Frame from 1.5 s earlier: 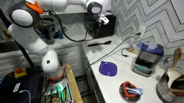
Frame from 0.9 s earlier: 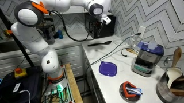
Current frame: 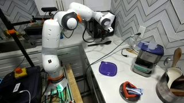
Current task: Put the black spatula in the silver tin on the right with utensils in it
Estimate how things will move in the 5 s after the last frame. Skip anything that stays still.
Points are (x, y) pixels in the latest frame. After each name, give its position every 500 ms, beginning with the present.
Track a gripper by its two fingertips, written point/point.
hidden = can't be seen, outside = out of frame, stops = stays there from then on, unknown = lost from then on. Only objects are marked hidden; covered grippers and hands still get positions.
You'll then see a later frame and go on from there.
black spatula: (100, 44) (100, 44) (100, 44) (100, 44) (100, 44) (100, 44) (99, 43) (100, 41) (104, 36) (106, 34) (111, 30)
gripper: (102, 41)/(101, 37) (102, 41)/(101, 37) (100, 41)/(99, 38) (101, 44)/(100, 41) (104, 44)/(103, 41) (102, 44)/(100, 40) (101, 44)/(100, 42) (102, 43)/(102, 43) (107, 36)/(106, 36) (109, 33)/(109, 33) (111, 33)/(111, 33)

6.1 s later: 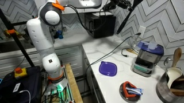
black spatula: (129, 14) (130, 15) (139, 12) (154, 16) (162, 24) (170, 38) (178, 57) (179, 65) (180, 71) (180, 76) (179, 78)
gripper: (133, 10)/(134, 10) (132, 10)/(133, 10) outside outside (169, 14)/(169, 14) outside outside outside outside outside outside

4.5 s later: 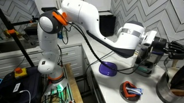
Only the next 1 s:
black spatula: (180, 76) (179, 78) (179, 80)

